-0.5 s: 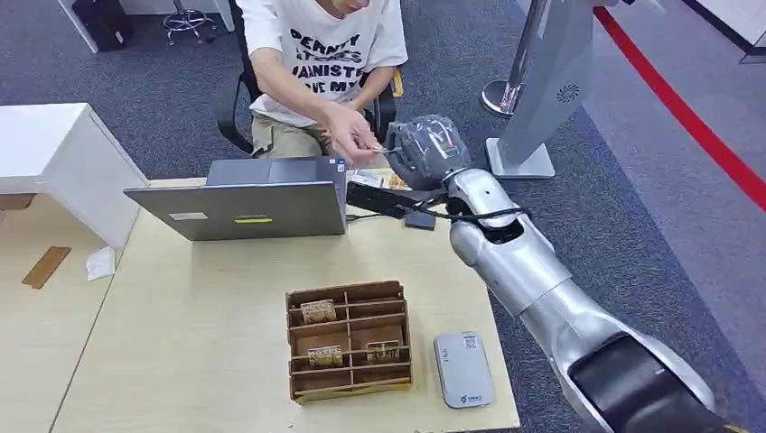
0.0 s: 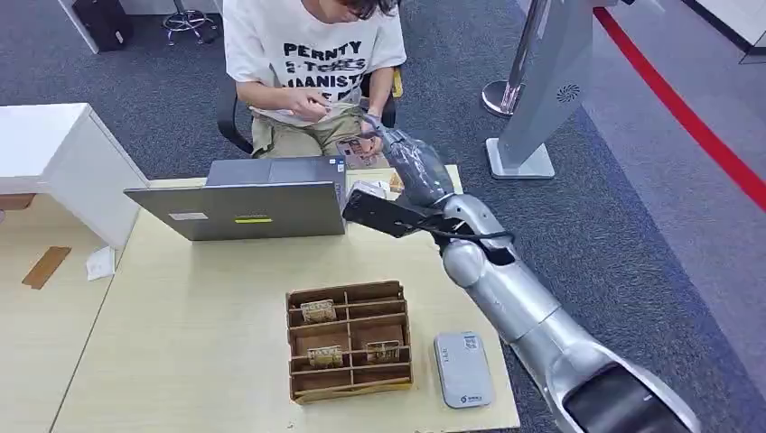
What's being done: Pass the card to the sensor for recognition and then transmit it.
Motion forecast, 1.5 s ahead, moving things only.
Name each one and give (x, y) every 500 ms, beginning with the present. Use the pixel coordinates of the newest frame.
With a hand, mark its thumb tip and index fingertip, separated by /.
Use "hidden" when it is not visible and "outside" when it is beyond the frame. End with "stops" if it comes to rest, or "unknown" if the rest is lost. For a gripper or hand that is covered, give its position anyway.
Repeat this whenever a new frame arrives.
small card: (318, 103) (332, 124) (347, 144) (350, 151)
robot hand: (363, 135)/(358, 115) (364, 203)/(363, 177) (365, 270)/(368, 239) (345, 326)/(343, 297)
human hand on the left: (328, 103)/(326, 110) (338, 124)/(329, 131) (347, 144)/(332, 152) (347, 145)/(330, 157)
human hand on the right: (364, 134)/(366, 153) (367, 143)/(372, 157) (370, 151)/(377, 161) (368, 154)/(373, 164)

